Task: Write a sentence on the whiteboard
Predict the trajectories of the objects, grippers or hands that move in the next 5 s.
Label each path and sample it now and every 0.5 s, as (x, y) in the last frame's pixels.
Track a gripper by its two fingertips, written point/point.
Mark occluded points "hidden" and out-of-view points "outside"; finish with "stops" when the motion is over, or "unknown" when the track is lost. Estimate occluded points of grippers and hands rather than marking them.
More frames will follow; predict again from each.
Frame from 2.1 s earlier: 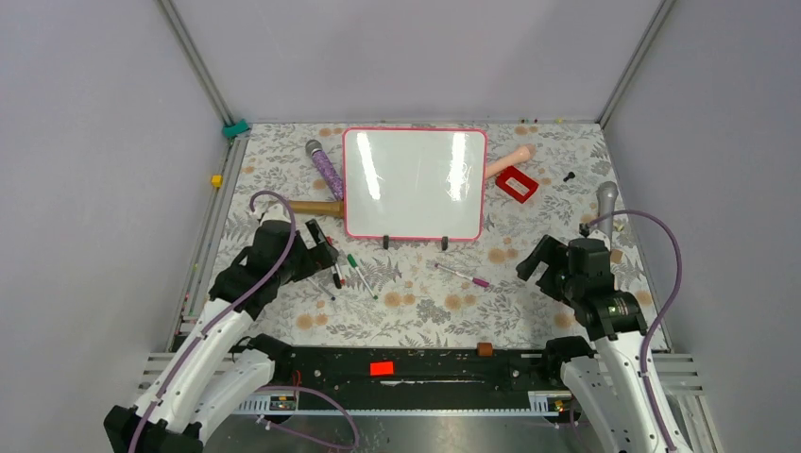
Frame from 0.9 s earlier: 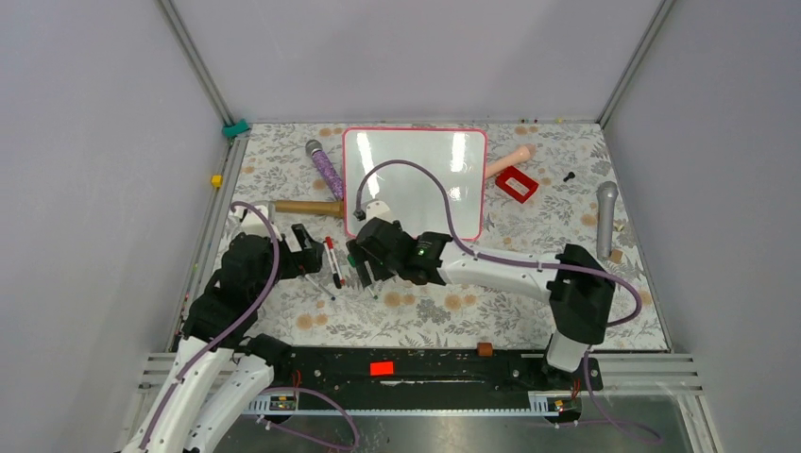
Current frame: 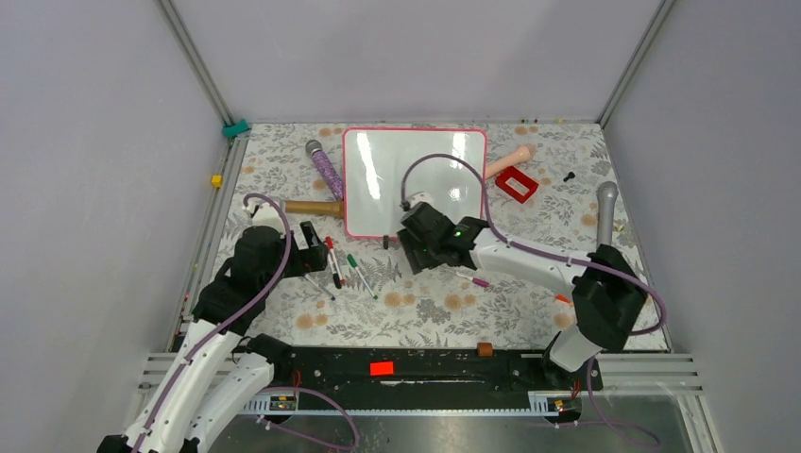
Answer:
black-tipped white marker: (333, 265) (333, 265) (333, 265) (333, 265) (333, 265) (333, 265) (342, 259) (357, 247) (391, 257) (378, 262) (373, 259)
black marker cap: (337, 280) (337, 280) (337, 280) (337, 280) (337, 280) (337, 280) (349, 277) (367, 267) (401, 280) (391, 287) (384, 284)
robot's left gripper: (291, 252)/(326, 247) (265, 257)/(300, 241) (237, 264)/(268, 240) (238, 263)/(269, 240) (238, 263)/(269, 240) (238, 263)/(269, 240) (240, 263)/(271, 240) (296, 254)/(326, 244) (358, 252)/(367, 252) (381, 256)/(386, 257) (381, 250)/(382, 251)
robot's right gripper: (414, 263)/(436, 253) (342, 269)/(355, 265) (323, 268)/(331, 265) (333, 273)/(341, 270) (334, 274)/(341, 271) (329, 273)/(335, 271) (339, 276)/(339, 276) (369, 262)/(369, 262) (396, 271)/(396, 271) (386, 278)/(386, 278) (386, 288)/(393, 283)

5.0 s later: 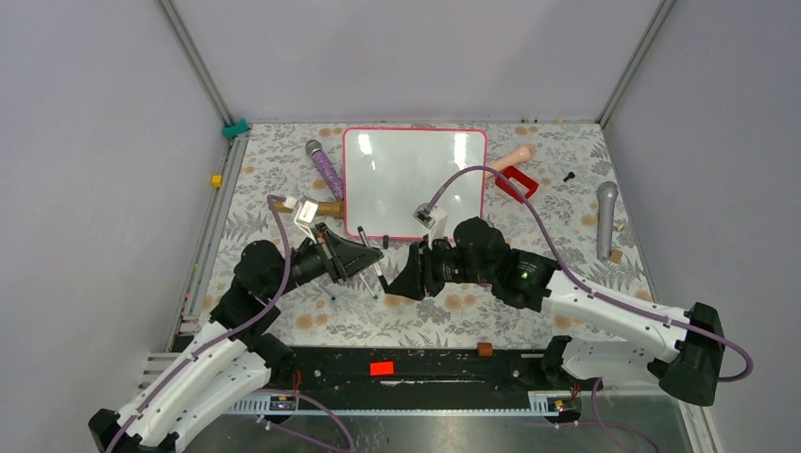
black-tipped white marker: (373, 259) (381, 277) (388, 288) (399, 276) (408, 256) (409, 262) (414, 280) (417, 294) (419, 299) stops
black marker cap: (383, 284) (388, 301) (392, 314) (397, 302) (399, 282) (397, 287) (396, 303) (396, 315) (398, 319) stops
robot's left gripper: (382, 251)/(383, 252) (391, 270)/(392, 272) (398, 281)/(399, 283) (394, 274)/(399, 291) (398, 275)/(402, 288) (400, 282)/(400, 283) (398, 309)/(398, 311) (398, 318)/(398, 321) stops
robot's right gripper: (388, 288)/(395, 282) (385, 266)/(393, 259) (380, 263)/(381, 263) (396, 249)/(396, 248) (413, 227)/(414, 227) (404, 245)/(426, 238) (418, 302)/(434, 283) (409, 307)/(416, 297) (405, 307)/(411, 300) (411, 319)/(422, 304) (411, 312)/(420, 300)

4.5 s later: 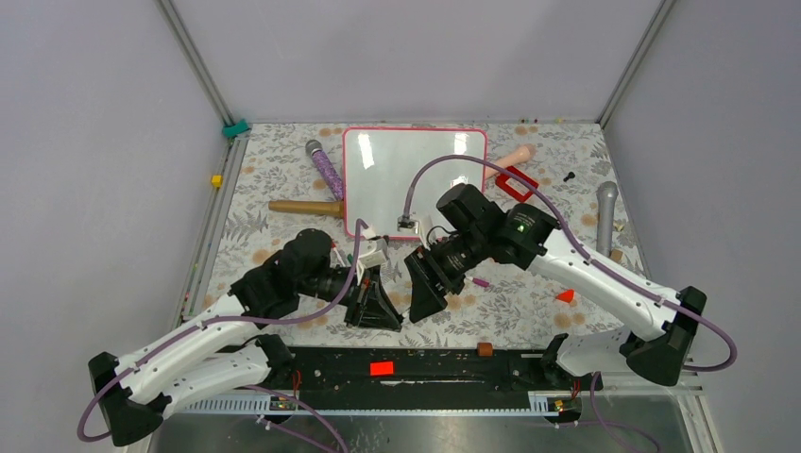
black-tipped white marker: (422, 302) (421, 301) (420, 300) (420, 300) (423, 304) (425, 305) (455, 282) (487, 265) (505, 259) (514, 263) (527, 272)
black marker cap: (398, 320) (397, 321) (396, 321) (396, 322) (398, 324) (398, 324) (397, 310) (363, 281) (331, 260) stops
robot's left gripper: (402, 323)/(402, 326) (402, 322)/(402, 325) (401, 322)/(400, 325) (401, 325)/(401, 328) (403, 326)/(403, 329) (402, 329)/(402, 331) (405, 309)/(406, 312) (378, 278)/(381, 280) (320, 264)/(323, 263) (316, 272)/(319, 271) (310, 267)/(332, 259)
robot's right gripper: (411, 319)/(422, 304) (411, 312)/(420, 300) (417, 305)/(426, 293) (416, 306)/(422, 296) (409, 317)/(413, 310) (412, 316)/(413, 315) (431, 292)/(432, 290) (475, 256)/(477, 255) (487, 259)/(489, 259) (498, 258)/(500, 258) (517, 276)/(519, 276)

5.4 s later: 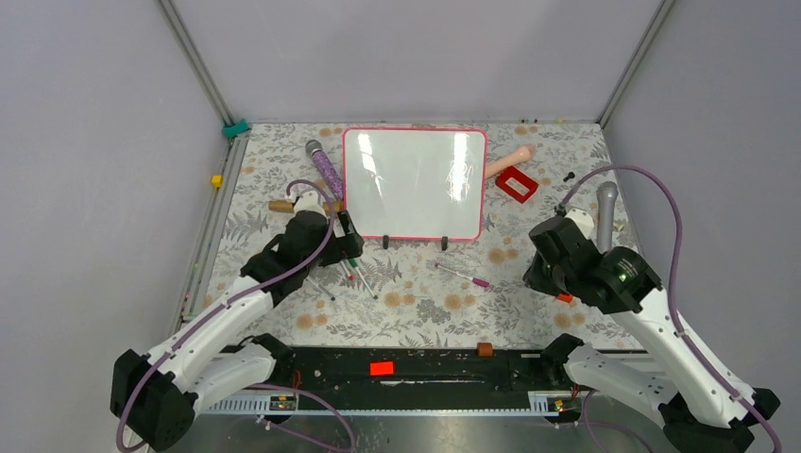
black-tipped white marker: (539, 274) (513, 257) (482, 233) (482, 239) (499, 182) (514, 168) (505, 177) (499, 186) (497, 187) (494, 172) (498, 174)
robot's left gripper: (327, 247)/(361, 239) (334, 253)/(366, 247) (340, 254)/(369, 249) (349, 247)/(377, 247) (329, 208)/(355, 200) (324, 174)/(340, 159) (347, 178)/(355, 168) (362, 188)/(369, 181) (371, 202)/(379, 197) stops
robot's right gripper: (527, 277)/(529, 277) (510, 257)/(512, 258) (473, 225)/(475, 225) (475, 234)/(477, 233) (478, 183)/(480, 184) (507, 162)/(508, 163) (491, 178)/(492, 180) (483, 186)/(484, 187) (483, 190)/(484, 191) (470, 174)/(471, 175) (465, 175)/(465, 177)

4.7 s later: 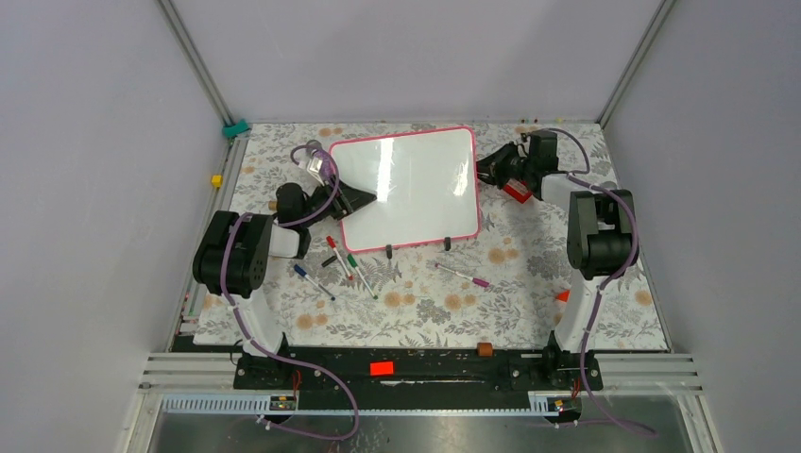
pink-framed whiteboard: (405, 189) (418, 198) (433, 208) stops
black-tipped white marker: (492, 168) (503, 180) (519, 181) (525, 179) (556, 179) (571, 185) (531, 181) (497, 181) (485, 184) stops
robot's left gripper: (368, 199)/(376, 195) (378, 204)/(385, 201) (392, 212)/(400, 211) (387, 215)/(397, 214) (363, 222)/(377, 220) (351, 223)/(371, 222) (352, 225)/(372, 226) (355, 228)/(373, 229) (363, 227)/(377, 228) (376, 228)/(382, 228) (387, 227)/(388, 228)
robot's right gripper: (465, 169)/(466, 170) (466, 180)/(466, 181) (484, 179)/(484, 181) (505, 175)/(505, 177) (544, 176)/(544, 177) (565, 178)/(566, 180) (523, 170)/(525, 171) (491, 176)/(493, 176) (476, 178)/(478, 179) stops

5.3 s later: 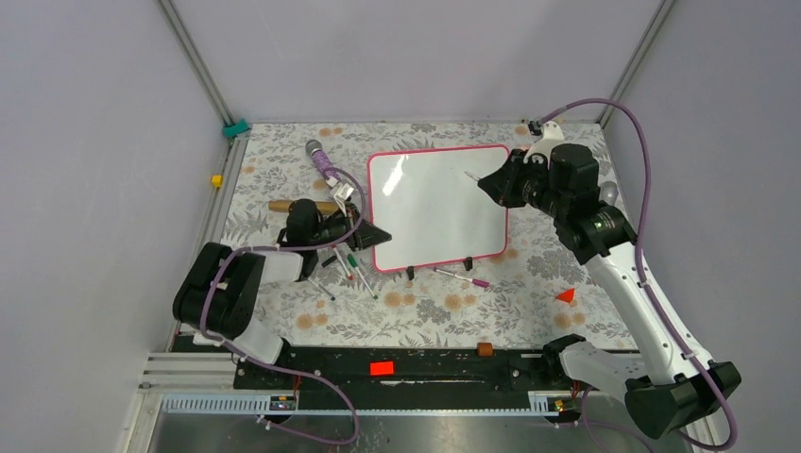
pink-framed whiteboard: (439, 208) (439, 210) (440, 212) (438, 206) (436, 200) (436, 198) (437, 194) (431, 192) (429, 188) (436, 181) (450, 203)
black-tipped white marker: (488, 188) (473, 206) (461, 219) (462, 222) (463, 225) (461, 225) (459, 225) (460, 226) (461, 226) stops
robot's right gripper: (481, 182)/(483, 182) (466, 204)/(467, 204) (454, 213)/(455, 212) (450, 221)/(452, 220) (456, 219)/(458, 218) (455, 218)/(457, 217) (452, 219)/(454, 218) (453, 220)/(455, 219) (454, 219)/(456, 219) (456, 220)/(457, 219) (461, 218)/(463, 217)

